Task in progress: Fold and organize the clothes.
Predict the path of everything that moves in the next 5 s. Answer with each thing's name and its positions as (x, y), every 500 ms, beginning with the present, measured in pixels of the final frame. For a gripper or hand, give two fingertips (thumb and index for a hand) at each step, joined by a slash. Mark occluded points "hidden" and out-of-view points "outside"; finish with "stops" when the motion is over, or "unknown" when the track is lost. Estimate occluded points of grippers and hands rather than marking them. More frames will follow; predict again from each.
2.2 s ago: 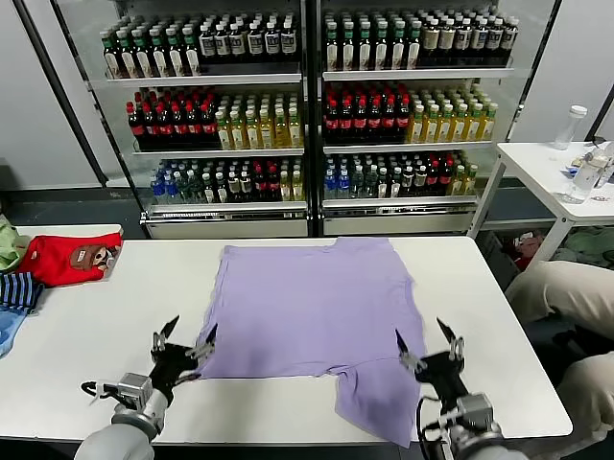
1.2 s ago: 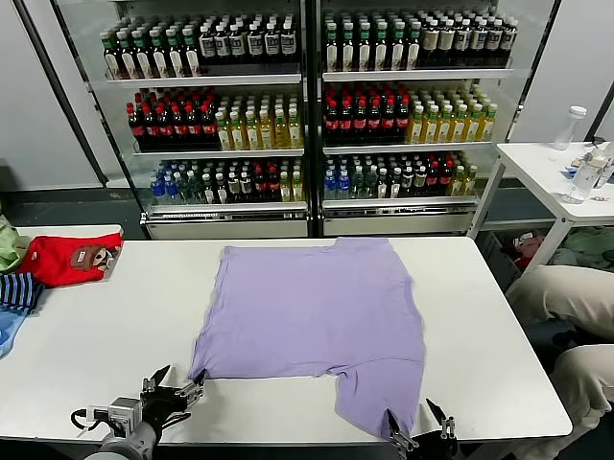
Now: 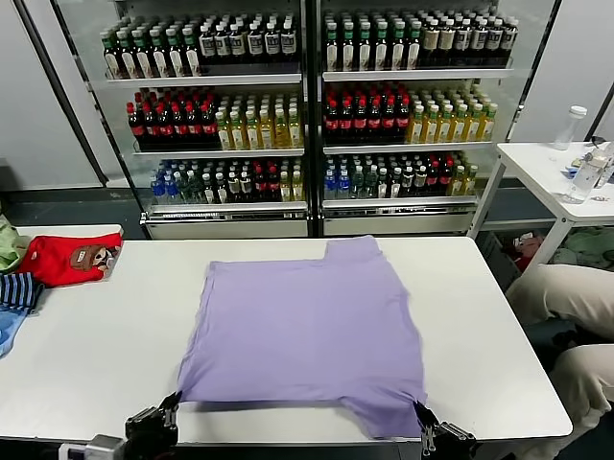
purple T-shirt: (311, 337) (309, 327) (306, 316) (305, 312) (305, 312) (305, 312) (305, 319) (304, 330) (301, 342) stops
robot's left gripper: (169, 395)/(172, 395) (175, 361)/(177, 361) (188, 334)/(190, 335) (191, 323)/(198, 323) (167, 329)/(196, 331) (174, 346)/(203, 346) (189, 351)/(197, 351) (182, 374)/(185, 374) (158, 360)/(180, 362) (167, 307)/(204, 311) (176, 282)/(208, 286)
robot's right gripper: (414, 403)/(410, 404) (413, 360)/(410, 361) (405, 339)/(402, 339) (400, 330)/(391, 333) (420, 347)/(388, 354) (415, 366)/(389, 370) (403, 370)/(399, 371) (407, 389)/(404, 390) (423, 359)/(397, 364) (415, 289)/(377, 293) (398, 256)/(366, 257)

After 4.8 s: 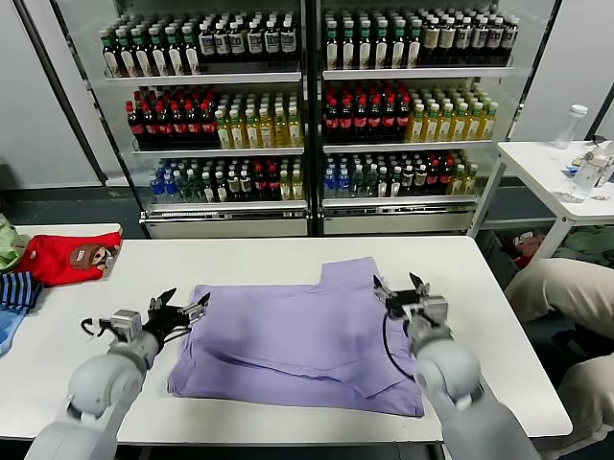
purple T-shirt: (301, 344) (301, 344) (301, 344) (301, 344) (299, 345) (297, 350) (295, 355) stops
robot's left gripper: (175, 287)/(209, 291) (178, 284)/(208, 288) (177, 285)/(207, 288) (189, 287)/(204, 288) (194, 283)/(196, 284) (191, 294)/(192, 294) (187, 311)/(188, 312) (189, 316)/(191, 316) (184, 322)/(186, 322) (175, 330)/(192, 333) (162, 343)/(197, 344)
robot's right gripper: (405, 264)/(371, 265) (388, 256)/(358, 256) (383, 260)/(354, 260) (373, 264)/(361, 263) (375, 254)/(373, 254) (389, 269)/(387, 270) (390, 298)/(388, 298) (394, 306)/(391, 307) (396, 313)/(393, 314) (422, 324)/(401, 326) (441, 331)/(398, 334)

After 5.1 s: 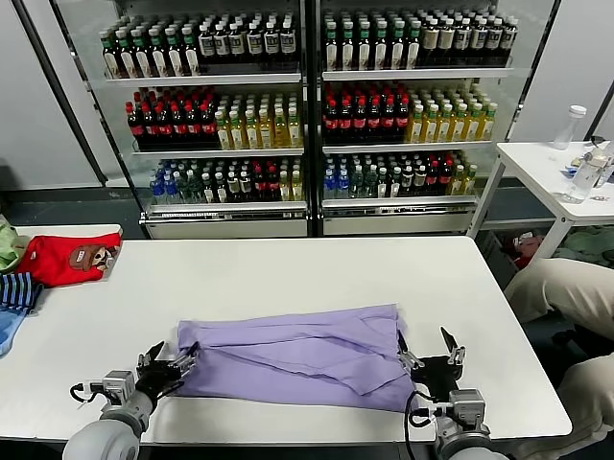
purple T-shirt: (294, 358) (292, 358) (266, 357) (196, 352) (238, 351) (239, 352) (241, 354) (241, 354) (241, 354) (215, 350) (145, 338)
human hand: outside (595, 295)/(591, 307) outside outside (597, 304)/(594, 320) (605, 315)/(602, 326) (597, 312)/(589, 318) (598, 310)/(593, 319) (602, 312)/(598, 321) (608, 312)/(606, 323) (609, 312)/(606, 323)
robot's left gripper: (164, 346)/(196, 346) (186, 352)/(196, 351) (150, 336)/(153, 336) (97, 313)/(101, 313) (220, 314)/(223, 314) (262, 312)/(272, 314) (206, 311)/(240, 315) (167, 341)/(203, 341) (181, 350)/(200, 349) (183, 343)/(185, 342) (82, 302)/(85, 302)

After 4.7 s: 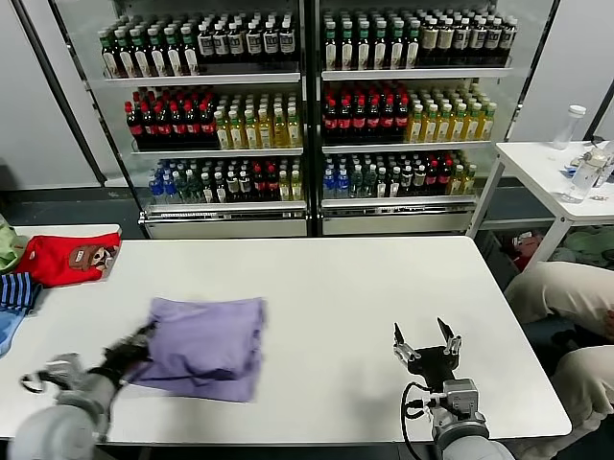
purple T-shirt: (199, 348) (109, 331) (190, 339) (255, 345) (255, 345) (255, 345) (273, 342) (296, 339) (312, 336) stops
robot's left gripper: (150, 324)/(153, 323) (82, 292)/(84, 292) (240, 311)/(243, 311) (232, 279)/(257, 282) (178, 274)/(220, 282) (179, 281)/(221, 290) (179, 284)/(221, 294) (176, 287)/(217, 297) (178, 286)/(219, 297) (184, 280)/(224, 290) (193, 276)/(232, 289)
robot's right gripper: (437, 321)/(395, 327) (434, 322)/(392, 328) (439, 329)/(397, 335) (433, 327)/(392, 332) (363, 330)/(326, 334) (330, 343)/(295, 344) (308, 347)/(294, 347) (332, 320)/(329, 320) (378, 305)/(365, 306) (415, 287)/(379, 292) (460, 267)/(418, 271)

